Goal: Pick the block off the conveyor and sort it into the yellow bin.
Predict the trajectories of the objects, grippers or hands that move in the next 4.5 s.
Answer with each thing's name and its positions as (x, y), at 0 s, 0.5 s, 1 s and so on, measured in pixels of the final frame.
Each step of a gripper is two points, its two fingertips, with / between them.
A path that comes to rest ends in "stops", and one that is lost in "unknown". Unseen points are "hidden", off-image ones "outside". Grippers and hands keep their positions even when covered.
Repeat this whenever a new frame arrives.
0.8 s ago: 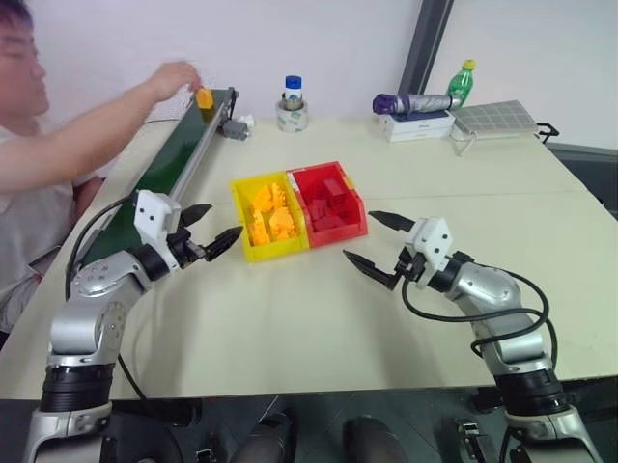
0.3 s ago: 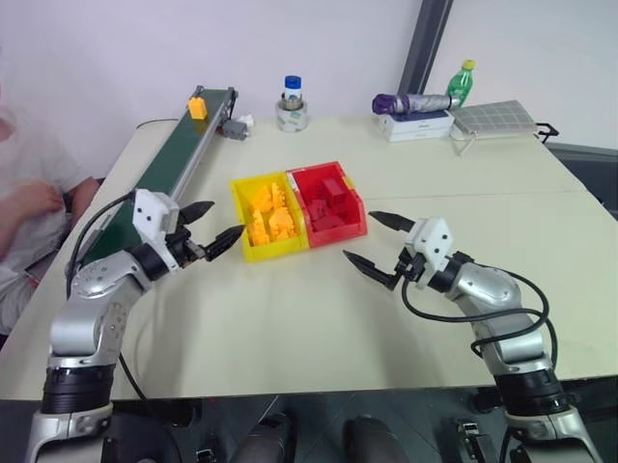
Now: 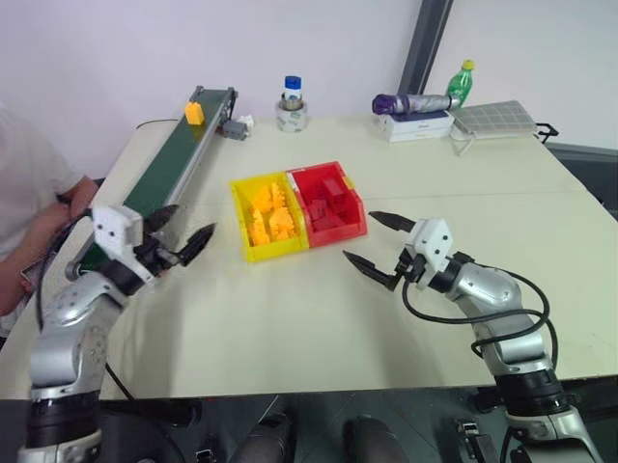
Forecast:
yellow toy block: (194, 113) (190, 124) (182, 136) (173, 149) (162, 164) (149, 179) (139, 193) (196, 188) (259, 194) (264, 201)
left gripper: (180, 205)/(216, 223) (65, 214)/(119, 218) (74, 217)/(127, 217) (84, 209)/(134, 207) (107, 191)/(152, 190) (124, 183)/(166, 183) (124, 191)/(155, 189) (184, 184)/(210, 184) (252, 175)/(277, 176) (242, 177)/(274, 186)

